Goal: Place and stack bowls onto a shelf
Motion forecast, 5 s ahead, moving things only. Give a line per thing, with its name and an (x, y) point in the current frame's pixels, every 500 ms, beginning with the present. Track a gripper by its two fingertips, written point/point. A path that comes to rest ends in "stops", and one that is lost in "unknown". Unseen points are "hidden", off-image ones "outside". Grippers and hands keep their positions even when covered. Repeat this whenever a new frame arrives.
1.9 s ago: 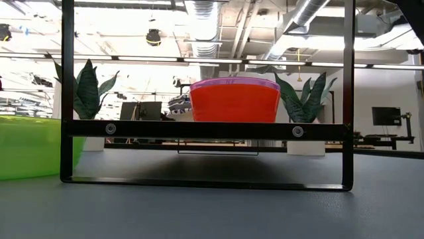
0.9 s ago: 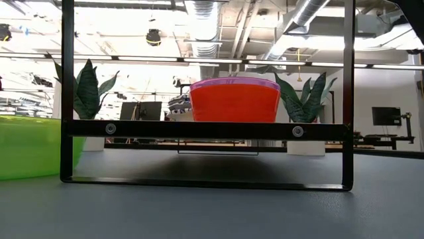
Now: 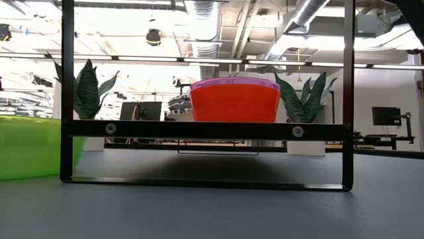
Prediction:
yellow plastic bowl: hidden hidden hidden hidden hidden hidden (248, 3) (252, 24) (244, 44) (233, 55) (236, 53)
robot's right gripper: outside outside outside outside outside outside outside (291, 15)/(290, 16) (273, 51)/(272, 51) (272, 66)/(271, 66) (279, 66)/(278, 66)

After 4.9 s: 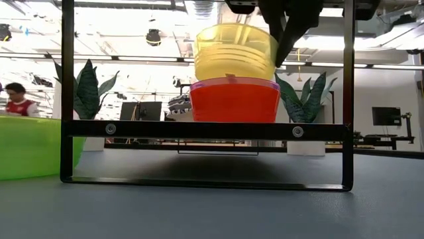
yellow plastic bowl: (236, 53) (238, 51) (237, 59) (236, 74) (236, 77) (236, 77) (236, 93) (236, 97) stops
robot's left gripper: outside outside outside outside outside outside outside (60, 31)/(60, 10) (21, 88)/(18, 67) (23, 113)/(21, 95) (2, 157)/outside
robot's right gripper: (277, 66)/(276, 66) (282, 65)/(281, 65) (279, 68)/(275, 67) (282, 68)/(270, 67) (286, 60)/(264, 59) (278, 49)/(276, 49) (269, 58)/(266, 57) (275, 44)/(273, 45) (275, 45)/(273, 45) (283, 47)/(282, 48) (291, 53)/(289, 54)

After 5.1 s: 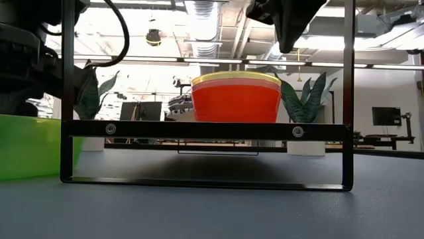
green plastic bowl: (28, 146) (28, 78) (87, 22) (100, 5) hidden (157, 3) (158, 1) hidden hidden (197, 2) (197, 4)
robot's left gripper: outside (7, 113)/(7, 113) (73, 49)/(73, 49) (80, 12)/(80, 12) outside (145, 9)/(145, 9) outside outside outside outside (186, 12)/(186, 12)
robot's right gripper: (289, 53)/(287, 54) (275, 54)/(273, 54) (219, 37)/(218, 37) outside outside outside outside outside outside outside outside

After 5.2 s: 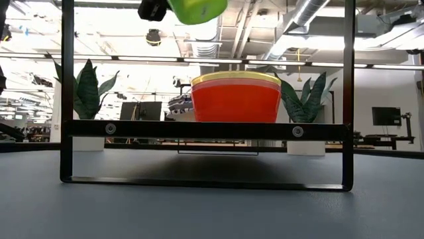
green plastic bowl: (197, 6) (201, 25) (218, 13) (217, 13) (215, 12) (214, 11) (213, 11) (215, 9) (218, 8) (225, 5) (235, 1)
robot's left gripper: (184, 15)/(184, 15) (186, 28)/(186, 28) (201, 16)/(201, 16) (200, 12)/(200, 12) (199, 13)/(199, 13) (198, 12)/(198, 12) (197, 12)/(197, 12) (200, 10)/(200, 10) (206, 2)/(206, 2) outside outside
robot's right gripper: outside outside outside outside outside outside/(239, 1) outside outside outside outside outside

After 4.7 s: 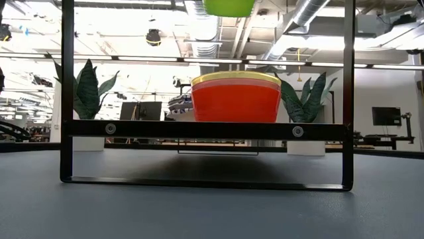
green plastic bowl: (229, 3) (238, 1) (230, 3) (236, 28) (243, 53) (246, 71) (242, 90) stops
robot's left gripper: outside outside outside outside outside outside outside outside outside outside (113, 41)/(108, 22)
robot's right gripper: outside outside (234, 5)/(234, 5) (239, 36)/(239, 37) (240, 66)/(240, 66) (246, 75)/(246, 77) (241, 39)/(241, 52) outside outside outside outside/(348, 1)

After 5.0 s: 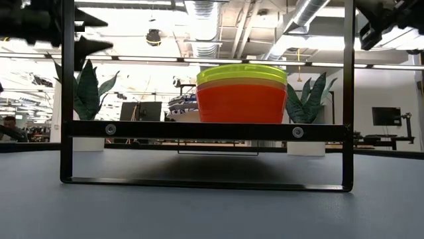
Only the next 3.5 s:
robot's left gripper: (113, 41)/(108, 22) (117, 82)/(115, 65) stops
robot's right gripper: outside/(348, 1) (356, 13)/(341, 28) (352, 34)/(339, 47) (351, 45)/(339, 58) stops

